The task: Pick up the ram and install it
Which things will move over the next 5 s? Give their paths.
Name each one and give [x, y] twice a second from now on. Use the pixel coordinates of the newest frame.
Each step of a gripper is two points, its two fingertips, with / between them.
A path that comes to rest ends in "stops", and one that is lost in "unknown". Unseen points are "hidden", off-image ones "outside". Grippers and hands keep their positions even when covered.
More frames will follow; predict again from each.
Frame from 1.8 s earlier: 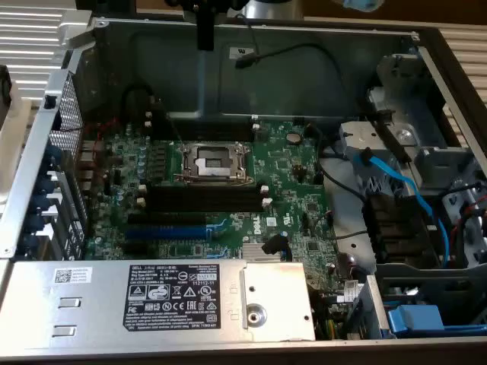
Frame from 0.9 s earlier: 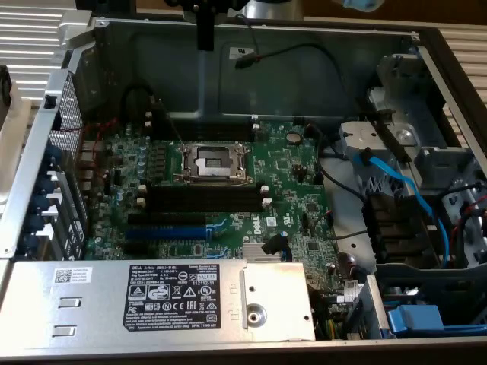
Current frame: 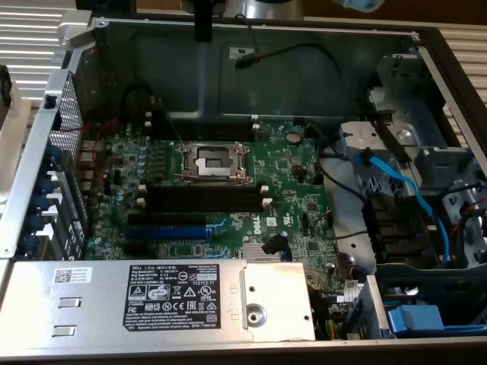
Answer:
gripper: [201, 44]/[201, 44] [185, 33]/[185, 33] [166, 32]/[166, 32] [157, 32]/[157, 32] [146, 32]/[146, 32] [141, 31]/[141, 31] [110, 26]/[110, 26] [67, 24]/[66, 24] [18, 23]/[17, 23] outside outside

